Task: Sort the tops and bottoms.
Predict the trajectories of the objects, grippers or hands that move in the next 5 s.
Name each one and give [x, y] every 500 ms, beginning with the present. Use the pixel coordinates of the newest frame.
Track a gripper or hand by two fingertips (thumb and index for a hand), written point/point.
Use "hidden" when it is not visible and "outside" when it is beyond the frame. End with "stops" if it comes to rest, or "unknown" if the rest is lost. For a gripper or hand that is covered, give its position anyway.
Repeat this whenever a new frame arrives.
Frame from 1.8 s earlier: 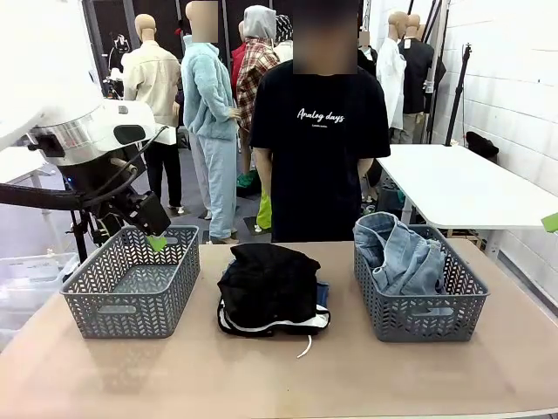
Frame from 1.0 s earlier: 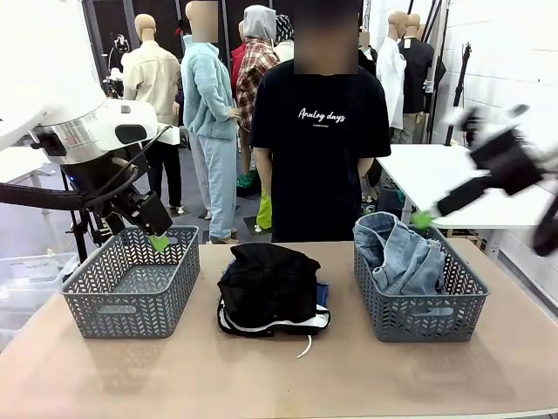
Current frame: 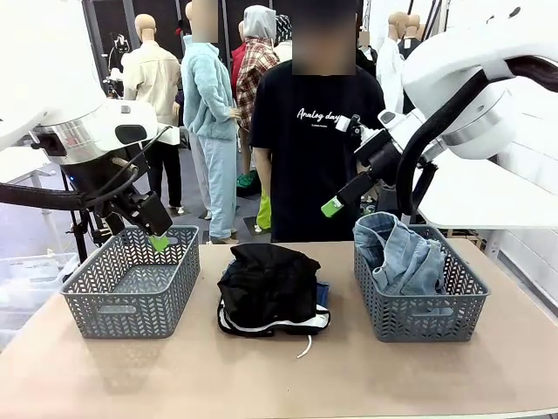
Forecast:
black garment: [269, 285] [269, 285] [269, 285] [269, 285] [269, 286] [269, 286] [266, 266] [262, 234] [260, 208] [262, 209] [265, 210]
robot's right gripper: [334, 206]/[323, 212] [297, 224]/[280, 234] [274, 237]/[259, 245] [278, 257]/[261, 268] [276, 264]/[259, 276] [269, 268]/[262, 273] [265, 261]/[264, 261] [260, 189]/[259, 190] [263, 137]/[262, 139] [265, 143]/[263, 145] [264, 142]/[263, 144]

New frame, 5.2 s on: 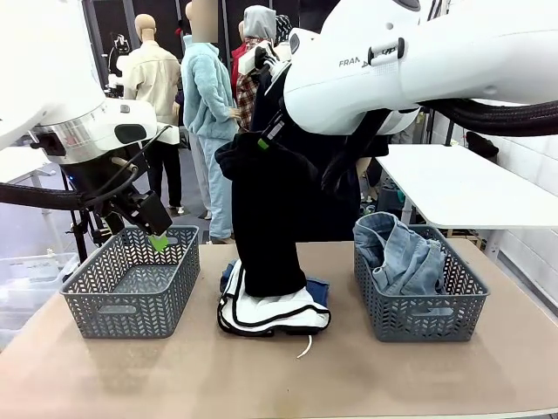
black garment: [266, 210] [266, 210] [266, 210] [266, 210] [266, 210] [270, 203] [315, 179] [381, 163] [391, 169] [398, 182] [420, 193]
hand on the right: outside [428, 184]/[431, 193] [427, 169]/[431, 185] [424, 159]/[430, 183] [419, 164]/[428, 189] [415, 162]/[424, 187] [414, 158]/[422, 182] [415, 153]/[422, 176] outside outside [359, 229]/[364, 241]
robot's right gripper: [264, 142]/[263, 144] [264, 142]/[263, 144] [264, 142]/[263, 144] [264, 142]/[263, 144] [264, 142]/[263, 144] [265, 142]/[263, 144] [313, 91]/[311, 93] [399, 83]/[397, 84] [393, 89]/[390, 90] [432, 111]/[430, 112] [442, 116]/[440, 117]

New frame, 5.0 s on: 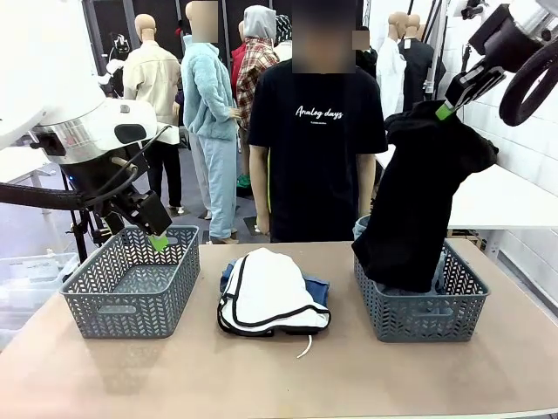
black garment: [420, 193] [427, 187] [436, 205] [425, 232] [419, 243] [419, 250] [418, 260] [415, 269] stops
robot's right gripper: [442, 116]/[440, 117] [452, 110]/[450, 111] [458, 120]/[456, 121] [423, 191]/[421, 192] [416, 200]/[413, 201] [418, 215]/[416, 215] [402, 244]/[400, 244] [400, 274]/[398, 274] [400, 263]/[398, 264] [413, 243]/[397, 245] [420, 236]/[392, 241]

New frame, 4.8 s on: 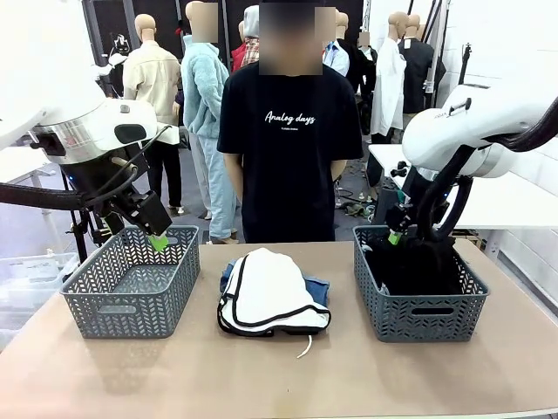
robot's left gripper: [160, 246]/[121, 230] [160, 246]/[121, 230] [160, 246]/[121, 230] [160, 246]/[121, 230] [160, 246]/[121, 230] [160, 246]/[121, 230] [160, 246]/[121, 230] [160, 246]/[121, 230] [160, 246]/[121, 230] [173, 237]/[134, 223] [238, 246]/[204, 231]
robot's right gripper: [417, 239]/[393, 243] [420, 236]/[392, 241] [420, 236]/[392, 240] [420, 236]/[392, 240] [420, 236]/[392, 240] [420, 236]/[392, 240] [417, 226]/[390, 233] [451, 184]/[425, 198] [438, 194]/[422, 209] stops

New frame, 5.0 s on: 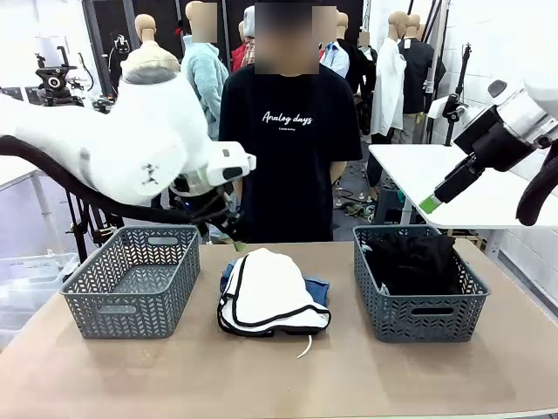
white shorts with black trim: [271, 297] [271, 297] [271, 297] [271, 297] [271, 298] [271, 299] [271, 299] [270, 299] [270, 296] [268, 279] [262, 243]
robot's left gripper: [238, 246]/[204, 231] [244, 251]/[210, 237] [272, 255]/[242, 239] [286, 278]/[254, 265] [281, 287]/[250, 277] [279, 289]/[248, 280] [278, 295]/[257, 288] [271, 290]/[265, 288] [265, 282]/[264, 282] [273, 211]/[273, 211] [267, 185]/[267, 185]

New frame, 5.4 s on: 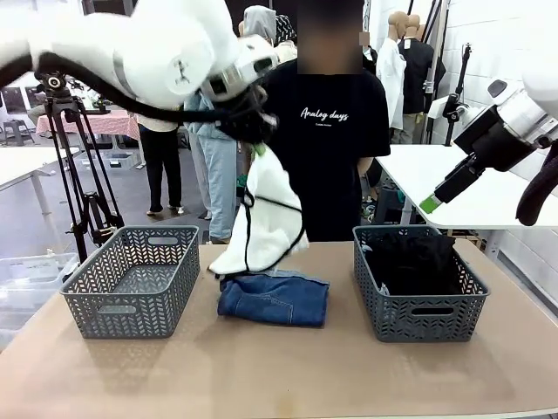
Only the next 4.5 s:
white shorts with black trim: [264, 218] [257, 168] [265, 173] [261, 173] [259, 174] [261, 173] [261, 173] [261, 172] [299, 162] [370, 151]
hand on the right: outside outside outside [393, 224]/[401, 235] [400, 190]/[407, 204] [405, 160]/[412, 178] [401, 166]/[409, 185] stops
robot's left gripper: [262, 153]/[261, 153] [256, 102]/[255, 102] [257, 109]/[257, 109] [258, 108]/[257, 108] [258, 108]/[257, 108] [258, 108]/[257, 108] [258, 108]/[257, 108] [257, 108]/[257, 108] [282, 97]/[282, 97] [376, 80]/[376, 80]
robot's right gripper: [440, 193]/[424, 209] [440, 193]/[424, 209] [440, 193]/[424, 209] [440, 193]/[424, 209] [440, 193]/[424, 209] [440, 193]/[424, 209] [440, 193]/[424, 209] [504, 192]/[486, 208] [540, 209]/[522, 225] [537, 207]/[519, 222]

